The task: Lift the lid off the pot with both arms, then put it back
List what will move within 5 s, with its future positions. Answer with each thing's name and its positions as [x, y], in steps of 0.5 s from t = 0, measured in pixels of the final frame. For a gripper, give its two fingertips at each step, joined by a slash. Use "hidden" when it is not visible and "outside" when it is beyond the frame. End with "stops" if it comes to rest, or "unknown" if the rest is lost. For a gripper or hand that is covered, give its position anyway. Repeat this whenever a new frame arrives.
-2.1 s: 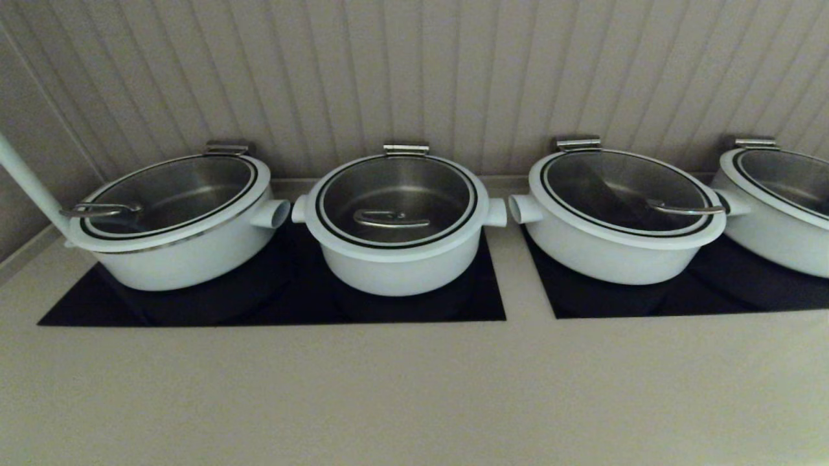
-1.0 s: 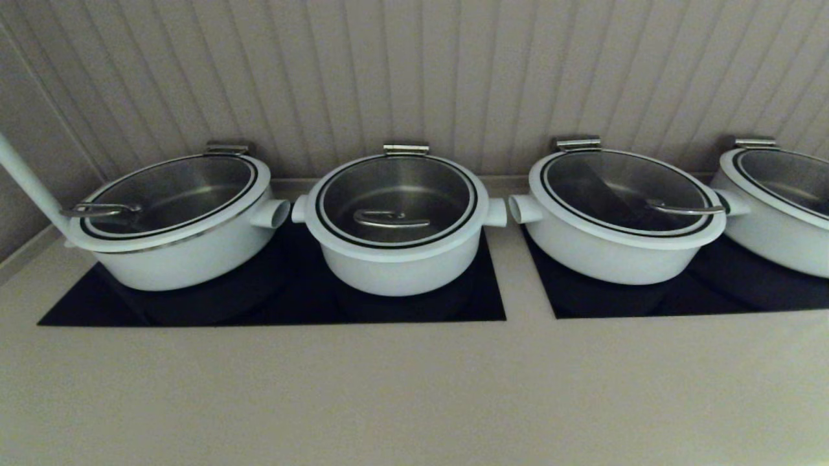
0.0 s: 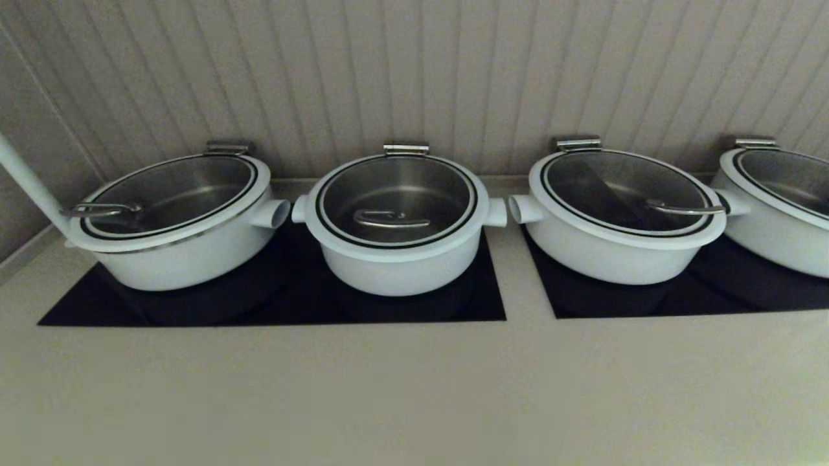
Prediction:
white-rimmed glass pot lid: [398, 202] [398, 202] [398, 202] [398, 202] [398, 202] [398, 202] [398, 202] [398, 201] [398, 197] [398, 189] [398, 184]
robot's left gripper: outside outside [107, 335]/[109, 338] [245, 251]/[247, 253] [308, 231]/[309, 232] [339, 240]/[341, 241] [370, 234]/[371, 235] [379, 232]/[380, 233] [379, 216]/[381, 217] [381, 187]/[383, 188] [381, 174]/[382, 175]

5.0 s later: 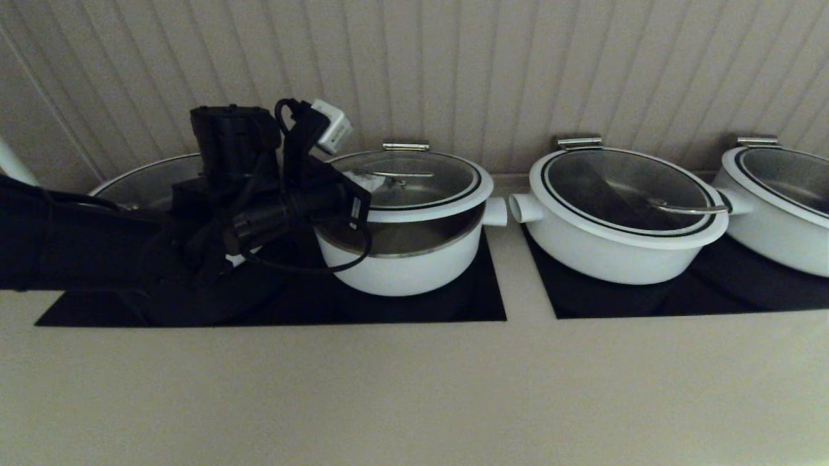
robot's left gripper: [381, 174]/[382, 175] [381, 175]/[382, 176] [381, 177]/[383, 178] [377, 176]/[379, 177] [378, 179]/[380, 179] [378, 172]/[380, 173] [379, 170]/[380, 171] [379, 171]/[381, 172] [377, 169]/[379, 170] [372, 173]/[374, 173] [351, 183]/[352, 183]
robot's right gripper: outside outside outside [735, 348]/[736, 345] [600, 347]/[600, 344] [526, 297]/[526, 295] [495, 252]/[496, 251] [475, 222]/[477, 220] [448, 205]/[450, 204] stops

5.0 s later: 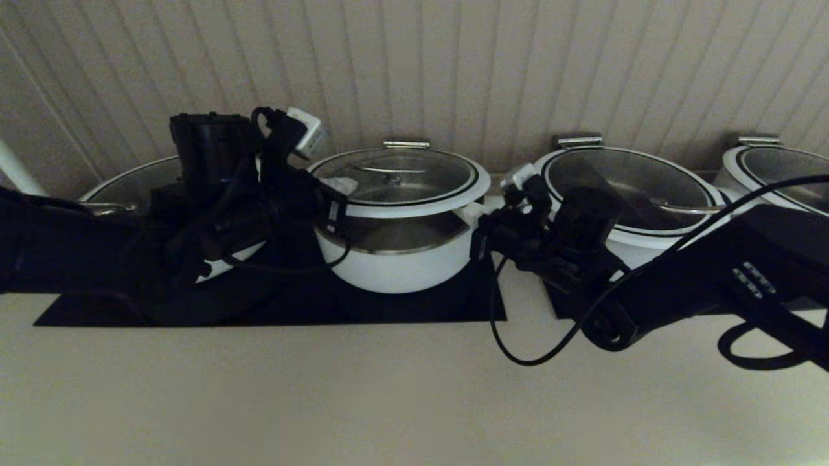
robot's left gripper: [351, 183]/[352, 183] [336, 186]/[337, 187] [322, 182]/[324, 183] [308, 214]/[310, 215] [308, 243]/[310, 244] [324, 230]/[326, 231] [338, 214]/[340, 215] [344, 207]/[345, 207] [346, 200]/[348, 201] stops
robot's right gripper: [447, 202]/[448, 201] [447, 201]/[448, 200] [447, 202]/[448, 200] [446, 203]/[448, 202] [446, 196]/[447, 195] [446, 193]/[447, 192] [446, 193]/[448, 192] [446, 193]/[448, 192] [448, 201]/[450, 200] [461, 233]/[463, 232] [522, 257]/[523, 256]

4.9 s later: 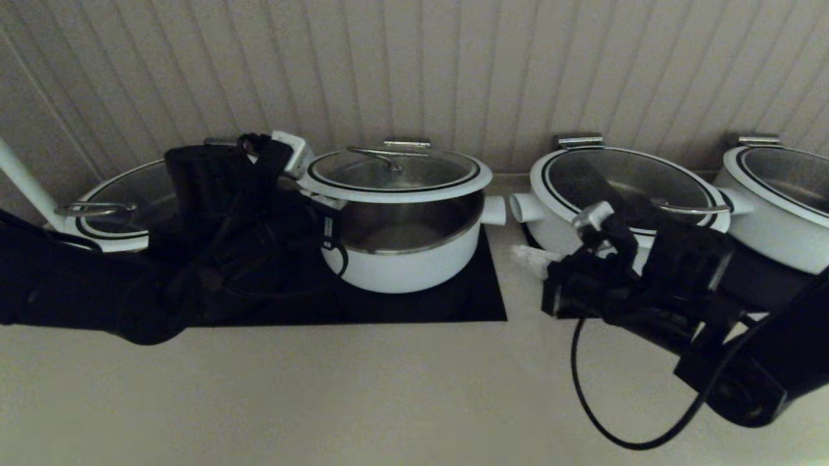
robot's right gripper: [510, 252]/[512, 251] [582, 276]/[584, 275] [615, 301]/[616, 300] [684, 313]/[687, 313] [743, 324]/[746, 324] [791, 439]/[793, 437] outside outside outside outside outside

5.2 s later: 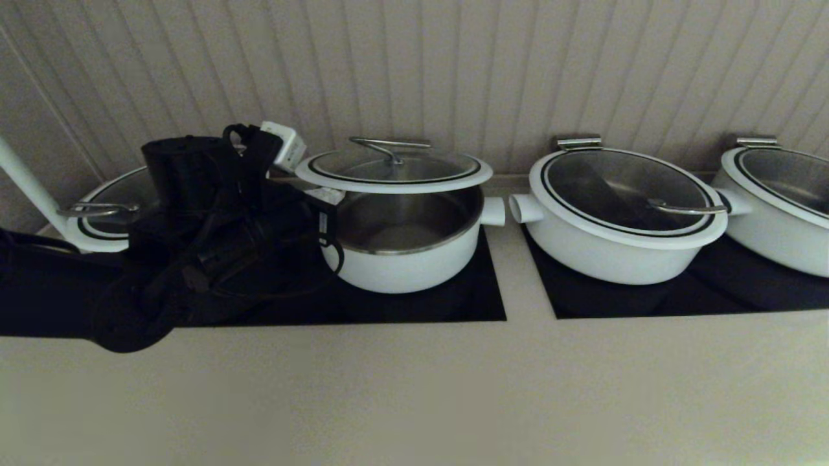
robot's left gripper: [341, 189]/[343, 189] [341, 188]/[343, 188] [340, 183]/[342, 183] [336, 159]/[338, 159] [333, 146]/[335, 146] [328, 139]/[330, 139] [334, 198]/[336, 199] [359, 238]/[361, 239] [370, 244]/[372, 245] [369, 223]/[371, 223] [352, 206]/[354, 206]

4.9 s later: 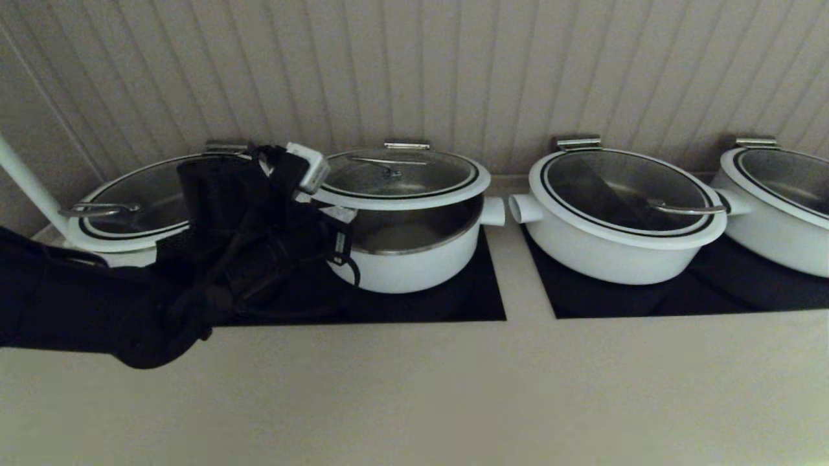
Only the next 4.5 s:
white-rimmed glass pot lid: [394, 176] [394, 169] [394, 154] [394, 137] [394, 128] [395, 121] [395, 113] [396, 103] [396, 93] [396, 87]
robot's left gripper: [353, 209]/[355, 209] [352, 191]/[354, 191] [353, 162]/[355, 163] [348, 138]/[350, 138] [341, 119]/[343, 120] [339, 106]/[341, 106] [340, 93]/[342, 93] [343, 78]/[345, 78] [345, 62]/[347, 63] [345, 46]/[348, 46]

